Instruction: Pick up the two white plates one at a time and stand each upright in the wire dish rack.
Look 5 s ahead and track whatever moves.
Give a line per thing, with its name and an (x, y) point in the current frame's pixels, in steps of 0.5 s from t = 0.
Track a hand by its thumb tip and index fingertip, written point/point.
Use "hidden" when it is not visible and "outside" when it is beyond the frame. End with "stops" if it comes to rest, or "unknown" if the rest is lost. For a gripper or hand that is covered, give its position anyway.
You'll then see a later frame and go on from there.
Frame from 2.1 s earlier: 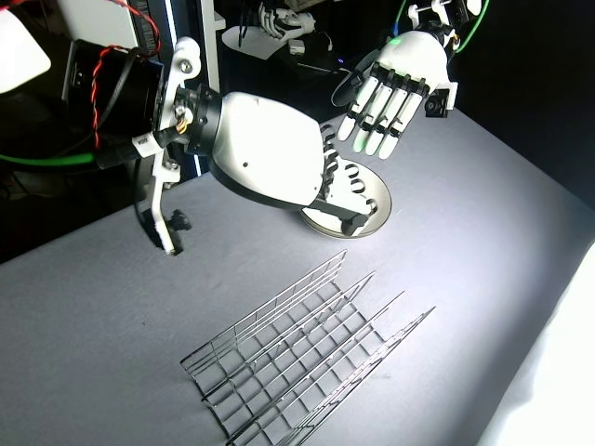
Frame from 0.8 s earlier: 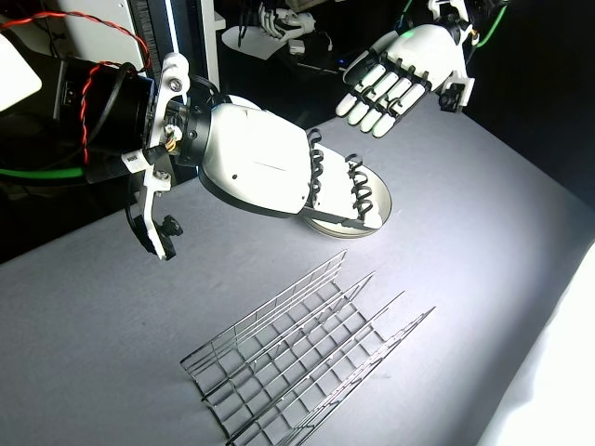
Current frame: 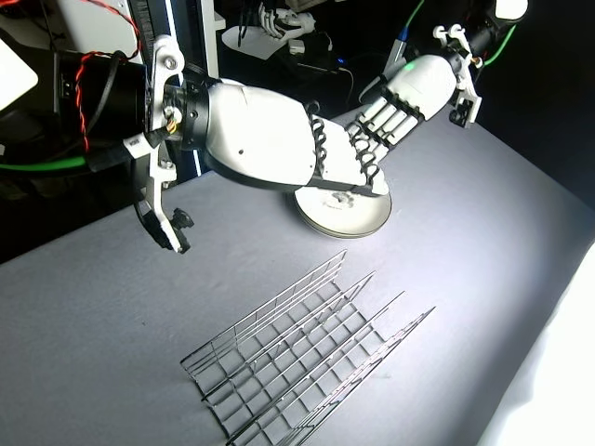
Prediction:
left robot hand: (281, 124)/(364, 153) (268, 126)/(341, 146) (278, 146)/(341, 163) (285, 149)/(348, 165) (289, 153)/(346, 161) (286, 168)/(340, 164) (282, 186)/(336, 169) (277, 204)/(331, 174) (275, 211)/(328, 176) (273, 217)/(326, 176) (273, 217)/(328, 177)
right robot hand: (362, 99)/(344, 139) (372, 123)/(357, 166) (371, 129)/(353, 172) (368, 131)/(353, 174) (366, 134)/(351, 177) (361, 136)/(344, 181) (354, 138)/(337, 184) (347, 140)/(330, 187) (355, 139)/(338, 185) (364, 137)/(348, 181) (364, 137)/(347, 183)

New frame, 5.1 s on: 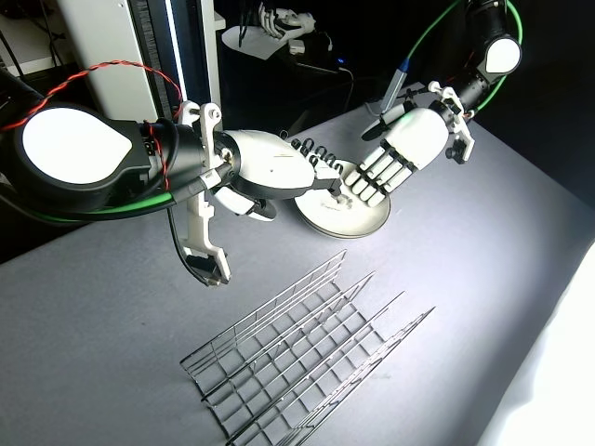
white plate: (342, 197) (324, 202) (326, 202) (325, 203) (325, 203) (325, 203) (326, 202) (327, 201) (330, 193) (334, 183) (347, 179)
left robot hand: (273, 216)/(328, 177) (273, 216)/(329, 176) (258, 223)/(314, 186) (262, 230)/(315, 193) (270, 231)/(321, 196) (277, 232)/(327, 198) (284, 224)/(329, 196) (290, 213)/(330, 192) (301, 198)/(340, 179) (313, 179)/(351, 164) (330, 167)/(366, 153)
right robot hand: (363, 138)/(347, 183) (346, 151)/(326, 194) (346, 151)/(325, 195) (341, 155)/(324, 200) (342, 155)/(325, 200) (342, 154)/(325, 200) (344, 154)/(329, 200) (353, 154)/(342, 202) (397, 138)/(402, 190) (418, 118)/(432, 169) (424, 109)/(441, 160)

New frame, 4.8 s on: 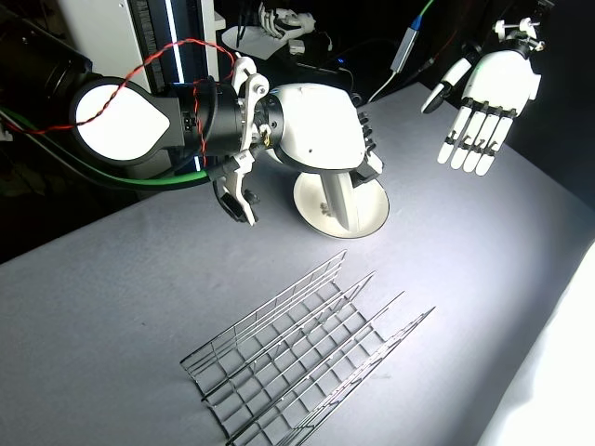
white plate: (338, 177) (361, 182) (382, 177) (395, 196) (385, 238) (357, 286) (327, 332) (303, 347) (295, 350) (294, 350) (300, 363)
left robot hand: (322, 170)/(356, 156) (342, 162)/(380, 149) (363, 152)/(407, 142) (380, 165)/(429, 160) (373, 198)/(421, 205) (345, 242)/(391, 262) (312, 288)/(358, 317) (288, 303)/(329, 333) (280, 306)/(321, 336) (276, 307)/(325, 346) (284, 299)/(363, 366)
right robot hand: (424, 111)/(442, 162) (423, 106)/(441, 157) (428, 111)/(446, 168) (407, 113)/(428, 164) (388, 119)/(402, 171) (378, 122)/(385, 177) (369, 122)/(375, 177) (362, 123)/(365, 177) (356, 125)/(357, 177) stops

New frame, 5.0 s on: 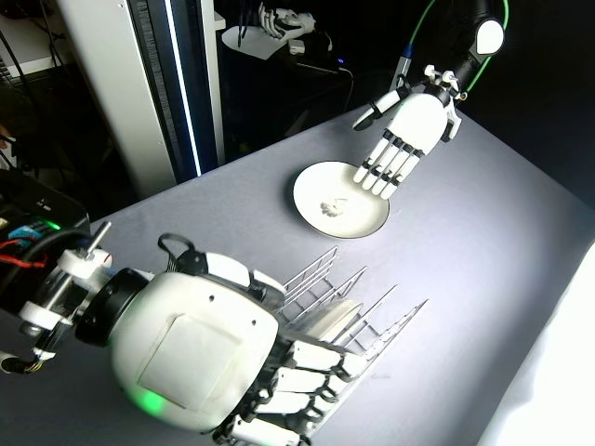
white plate: (341, 200) (345, 199) (352, 197) (358, 195) (359, 195) (359, 194) (360, 194) (360, 194) (360, 194) (356, 191) (349, 186)
left robot hand: (284, 299)/(363, 366) (319, 242)/(423, 308) (310, 231)/(402, 232) (305, 216)/(381, 165) (298, 215)/(362, 175) (295, 214)/(349, 183) (310, 217)/(359, 186) (319, 220)/(362, 189) (327, 218)/(359, 188) (327, 206)/(359, 184) (325, 190)/(359, 173)
right robot hand: (354, 128)/(356, 181) (353, 129)/(356, 181) (352, 130)/(356, 182) (351, 130)/(356, 182) (351, 130)/(355, 183) (351, 131)/(355, 184) (351, 131)/(355, 184) (351, 131)/(355, 184) (351, 131)/(355, 184) (359, 131)/(364, 184) (373, 131)/(382, 184)

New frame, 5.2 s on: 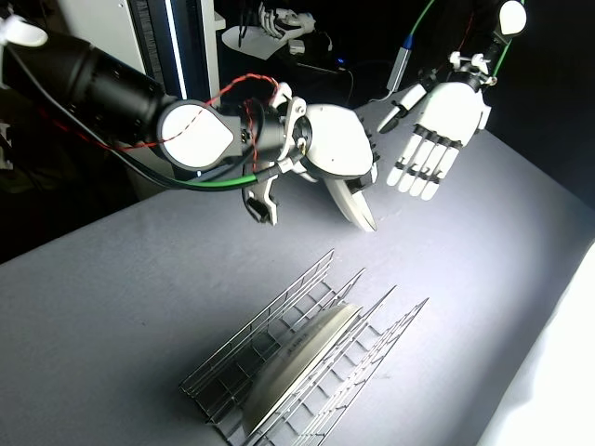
white plate: (346, 184) (353, 171) (373, 158) (374, 177) (372, 192) (359, 197) (341, 221) (329, 249) (323, 273) (322, 282) (323, 284)
left robot hand: (325, 183)/(359, 166) (337, 160)/(371, 151) (356, 139)/(388, 132) (357, 152)/(391, 148) (354, 162)/(393, 161) (342, 162)/(386, 165) (326, 184)/(370, 192) (314, 214)/(357, 228) (305, 240)/(351, 258) (303, 248)/(349, 268) (307, 229)/(374, 247)
right robot hand: (379, 131)/(390, 184) (400, 132)/(416, 184) (408, 131)/(425, 183) (408, 132)/(424, 184) (407, 133)/(423, 184) (404, 133)/(420, 185) stops

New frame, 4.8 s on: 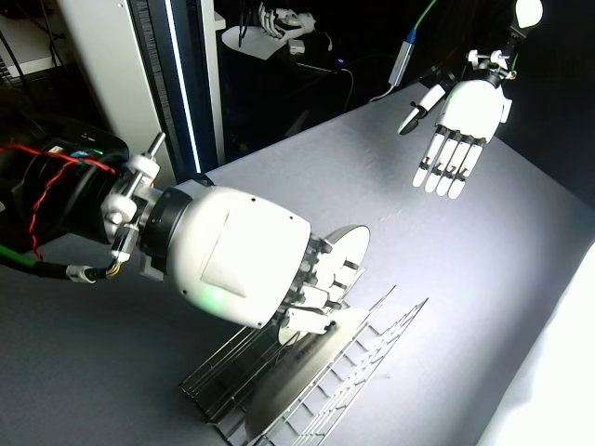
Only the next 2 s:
left robot hand: (303, 246)/(352, 265) (313, 203)/(407, 221) (281, 166)/(382, 130) (282, 109)/(392, 55) (302, 65)/(423, 5)
right robot hand: (401, 133)/(416, 185) (400, 129)/(416, 183) (398, 107)/(415, 160) (403, 94)/(421, 142) (401, 89)/(416, 135)

